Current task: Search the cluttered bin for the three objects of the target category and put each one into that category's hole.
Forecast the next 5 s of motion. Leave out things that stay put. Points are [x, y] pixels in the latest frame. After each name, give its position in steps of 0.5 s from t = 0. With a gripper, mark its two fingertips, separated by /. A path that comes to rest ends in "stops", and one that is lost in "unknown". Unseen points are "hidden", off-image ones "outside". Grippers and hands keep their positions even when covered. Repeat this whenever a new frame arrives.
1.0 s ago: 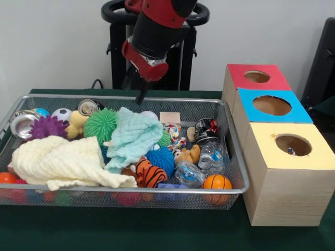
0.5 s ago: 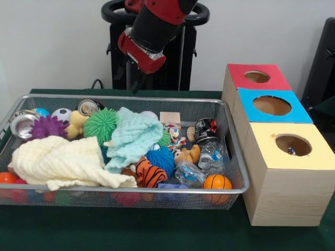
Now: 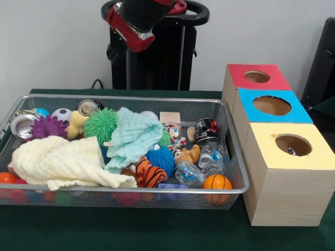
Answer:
gripper: [110, 57]/[110, 57] [147, 67]/[147, 67] [174, 108]/[174, 108] [188, 140]/[186, 140] [207, 144]/[192, 139] [220, 120]/[204, 114] [198, 101]/[183, 94] [173, 107]/[157, 99] [168, 127]/[150, 119] [167, 135]/[150, 127] [162, 132]/[148, 124]

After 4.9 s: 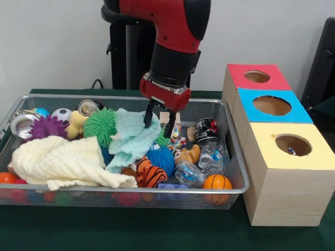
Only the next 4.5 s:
mint green cloth: [132, 138] [140, 133] [141, 131] [141, 131] [139, 131] [138, 132] [136, 132] [130, 133] [123, 137] [121, 137]
small green spiky ball: [159, 139] [159, 139] [159, 139] [159, 139] [157, 139] [155, 139] [154, 139] [155, 138] [151, 135] [150, 135]
blue spiky ball: [159, 162] [159, 162] [159, 162] [159, 162] [159, 162] [159, 162] [158, 162] [158, 161] [152, 160] [150, 160]
wooden block: [170, 120] [170, 120] [170, 120] [170, 120] [163, 121] [162, 122] [161, 124] [158, 122] hidden hidden
gripper: [161, 133]/[147, 125] [169, 128]/[156, 120] [190, 122]/[177, 114] [199, 121]/[186, 113] [183, 129]/[170, 121] [182, 130]/[168, 122] [177, 138]/[162, 130] [159, 148]/[142, 140] [145, 149]/[129, 142] [145, 148]/[129, 140]

